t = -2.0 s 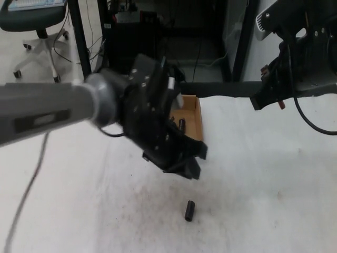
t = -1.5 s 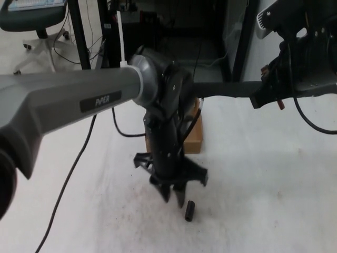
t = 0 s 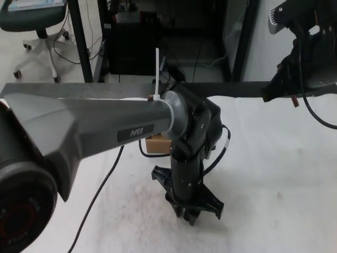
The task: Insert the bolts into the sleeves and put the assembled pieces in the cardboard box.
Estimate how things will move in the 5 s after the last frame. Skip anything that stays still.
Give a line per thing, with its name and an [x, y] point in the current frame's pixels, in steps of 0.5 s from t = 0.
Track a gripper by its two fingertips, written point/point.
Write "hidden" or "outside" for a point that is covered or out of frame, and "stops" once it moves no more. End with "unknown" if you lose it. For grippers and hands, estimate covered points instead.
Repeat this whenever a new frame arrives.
black sleeve: [190, 211] [189, 212] [189, 213] [189, 215] [191, 218] [191, 219] [191, 219] [190, 218] [191, 218] [197, 214] [186, 162]
copper-coloured bolt: [287, 85] [287, 86] [287, 86] [287, 86] [287, 87] [287, 87] [287, 87] [287, 87] [287, 87] [287, 87] [267, 55]
left gripper: [179, 217]/[192, 225] [182, 215]/[193, 222] [185, 213]/[194, 218] [186, 213]/[195, 219] [182, 215]/[196, 225] [180, 216]/[196, 228] [181, 218]/[195, 228] [180, 224]/[192, 232] [181, 223]/[193, 231] [190, 218]/[199, 224] [183, 163]/[189, 171]
right gripper: [280, 77]/[288, 73] [280, 77]/[288, 73] [280, 77]/[288, 74] [280, 78]/[288, 74] [279, 78]/[288, 75] [279, 79]/[287, 75] [279, 79]/[287, 75] [279, 79]/[287, 75] [279, 79]/[287, 75] [279, 79]/[287, 75] [261, 47]/[267, 45]

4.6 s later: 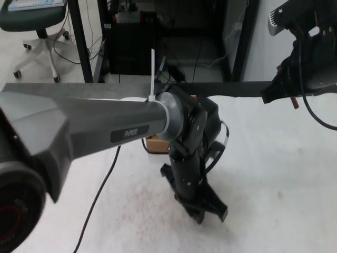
black sleeve: [199, 213] [182, 149] [166, 84] [168, 108] [167, 102] [169, 104] [170, 105] [167, 103] [166, 104] [166, 106] [169, 101]
copper-coloured bolt: [287, 87] [261, 47] [236, 8] [189, 5] [169, 41] [165, 48] [162, 53] [162, 53] [161, 64] [163, 87] [170, 108]
left gripper: [192, 217]/[200, 223] [181, 150]/[187, 158] [169, 83]/[173, 94] [171, 108]/[176, 119] [168, 103]/[175, 114] [171, 105]/[177, 118] [171, 106]/[177, 119] [169, 103]/[174, 115] [168, 104]/[174, 115] [168, 104]/[174, 117] [171, 100]/[176, 111]
right gripper: [279, 79]/[287, 75] [257, 39]/[262, 37] [234, 0]/[237, 0] [184, 0]/[187, 0] [163, 31]/[164, 15] [159, 40]/[161, 23] [156, 46]/[160, 29] [156, 46]/[160, 29] [157, 58]/[158, 39] [157, 68]/[158, 47] [183, 37]/[187, 24]

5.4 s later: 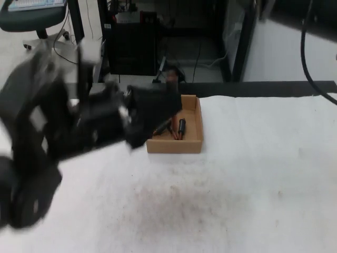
black sleeve: [173, 95] [172, 99] [171, 102] [175, 115] [178, 125] stops
copper-coloured bolt: [173, 102] [172, 104] [171, 105] [175, 120] [179, 129] stops
assembled bolt and sleeve: [182, 130] [182, 130] [182, 130] [182, 130] [189, 133] [186, 133] stops
left gripper: [175, 93]/[180, 104] [171, 99]/[178, 105] [167, 104]/[176, 107] [165, 104]/[179, 107] [166, 76]/[181, 82] [120, 60]/[137, 65] [55, 148]/[78, 188] [40, 220]/[62, 246] [44, 238]/[64, 252] [53, 244]/[71, 252] [56, 245]/[74, 252]
right gripper: [219, 0]/[224, 0] [225, 27]/[230, 23] [232, 54]/[237, 46] [229, 65]/[234, 57] [232, 75]/[236, 67] outside outside outside outside [328, 250]/[336, 224] [321, 252]/[336, 234]

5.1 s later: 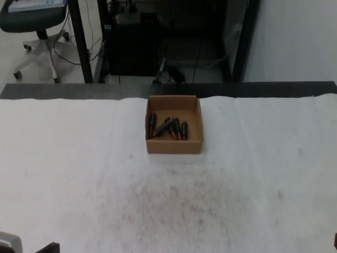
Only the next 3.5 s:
left gripper: [56, 245]/[74, 252] [56, 245]/[74, 252] [56, 242]/[73, 252] [50, 238]/[67, 252] [34, 233]/[49, 252] [25, 231]/[41, 252] stops
right gripper: [319, 252]/[336, 236] [315, 252]/[332, 238] [321, 252]/[336, 230] [329, 246]/[336, 220] [326, 249]/[333, 211] [320, 252]/[330, 214] [318, 252]/[330, 225] [316, 252]/[330, 235]

